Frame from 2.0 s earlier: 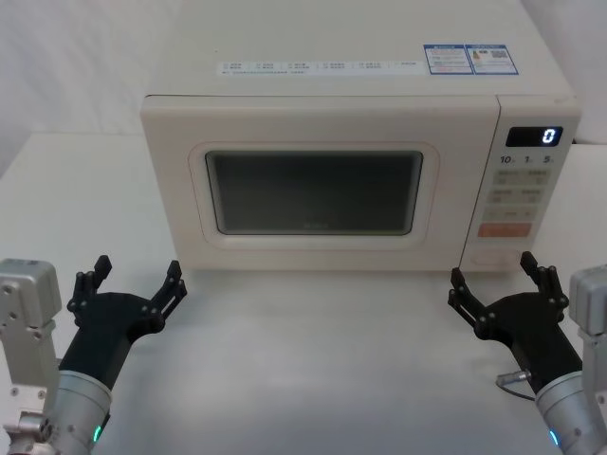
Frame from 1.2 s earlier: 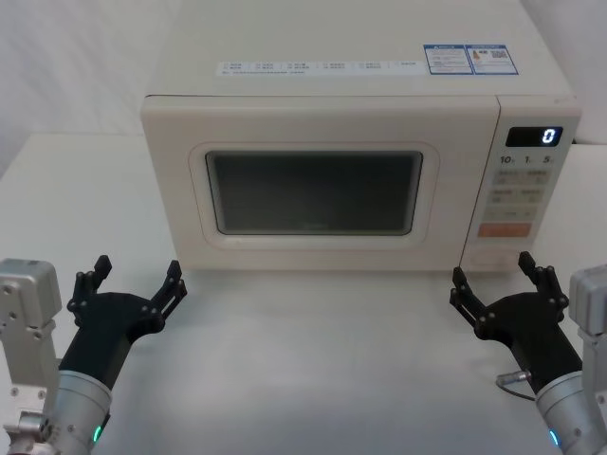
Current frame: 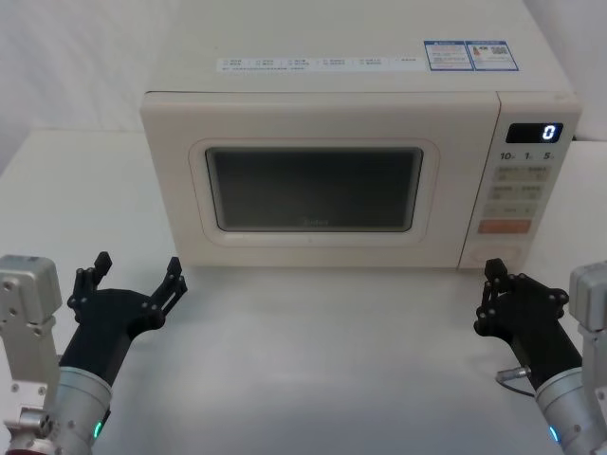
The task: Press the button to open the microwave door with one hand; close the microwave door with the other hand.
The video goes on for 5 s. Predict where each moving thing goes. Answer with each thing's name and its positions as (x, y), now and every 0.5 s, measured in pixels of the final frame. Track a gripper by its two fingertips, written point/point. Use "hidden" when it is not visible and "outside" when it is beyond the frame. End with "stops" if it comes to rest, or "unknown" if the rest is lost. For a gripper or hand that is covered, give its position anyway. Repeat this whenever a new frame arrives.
right gripper: (489, 263)/(498, 261) (489, 263)/(498, 261) (489, 264)/(498, 262) (507, 265)/(516, 264) (521, 261)/(528, 260) (505, 262)/(513, 260) (499, 257)/(507, 255) (498, 254)/(506, 253) (491, 251)/(499, 250) stops

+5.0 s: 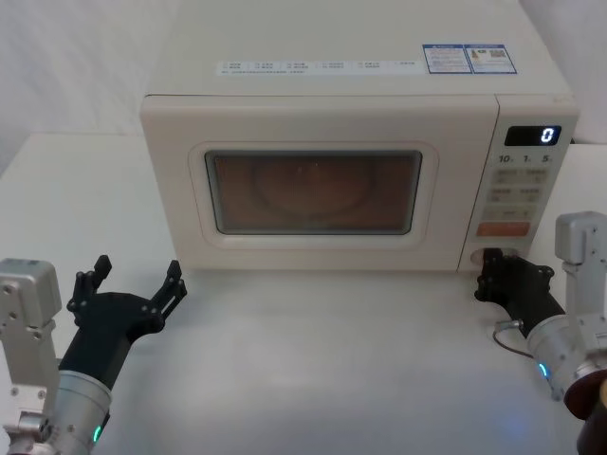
cream microwave door with window: (320, 180) (291, 244) (224, 277) (188, 282) stops
right gripper: (487, 251)/(497, 250) (487, 251)/(498, 251) (489, 251)/(500, 251) (494, 252)/(504, 251) (500, 253)/(509, 252) (506, 254)/(515, 253) (537, 241)/(546, 240) (574, 230)/(583, 229) (605, 230)/(605, 229) (602, 231)/(605, 229) (586, 231)/(605, 227)

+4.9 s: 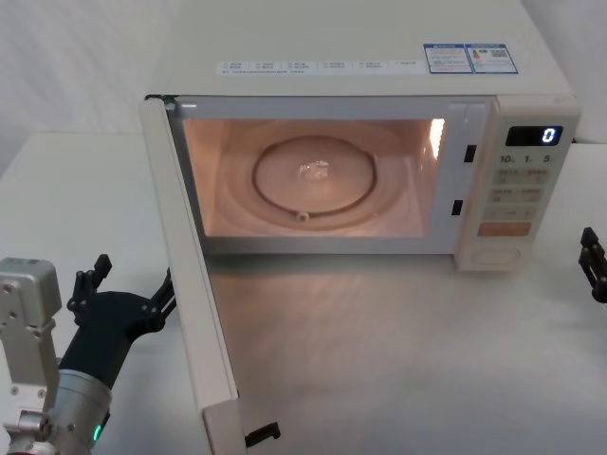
cream microwave door with window: (193, 282) (193, 282) (193, 282) (193, 282) (193, 282) (193, 282) (193, 282) (193, 282) (193, 282) (227, 282) (291, 243)
left gripper: (105, 258)/(175, 263) (105, 258)/(175, 263) (108, 258)/(172, 262) (114, 258)/(165, 261) (121, 258)/(159, 260) (129, 261)/(148, 262) (132, 260)/(140, 262) (129, 255)/(137, 257) (86, 225)/(95, 227) (135, 206)/(143, 210) (213, 198)/(221, 203)
right gripper: (588, 230)/(605, 227) (579, 233)/(605, 227) (573, 234)/(605, 227) stops

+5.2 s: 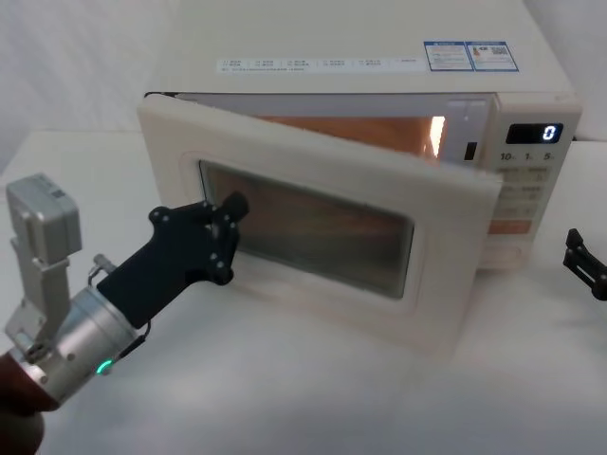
cream microwave door with window: (319, 216) (320, 205) (321, 194) (322, 190) (322, 190) (322, 188) (322, 184) stops
left gripper: (236, 195)/(244, 201) (281, 188)/(288, 194) (325, 181)/(333, 187) (368, 167)/(375, 173) (379, 149)/(387, 154) (379, 141)/(386, 146) (377, 136)/(385, 141) (378, 132)/(386, 137) (379, 132)/(386, 137) (388, 143)/(396, 148) (396, 168)/(404, 173)

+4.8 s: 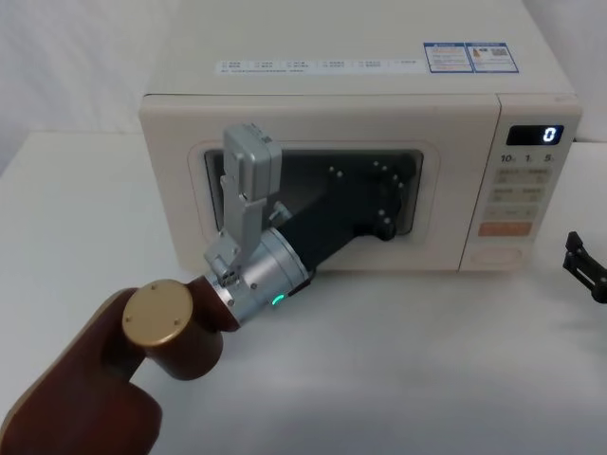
left gripper: (406, 157)/(414, 163) (382, 183)/(389, 189) (322, 194)/(330, 199) (198, 188)/(205, 191) (77, 200)/(85, 201) (60, 233)/(68, 233) (81, 244)/(89, 244) (88, 248)/(98, 248) (79, 246)/(112, 247) (65, 244)/(125, 247) (61, 243)/(128, 246)

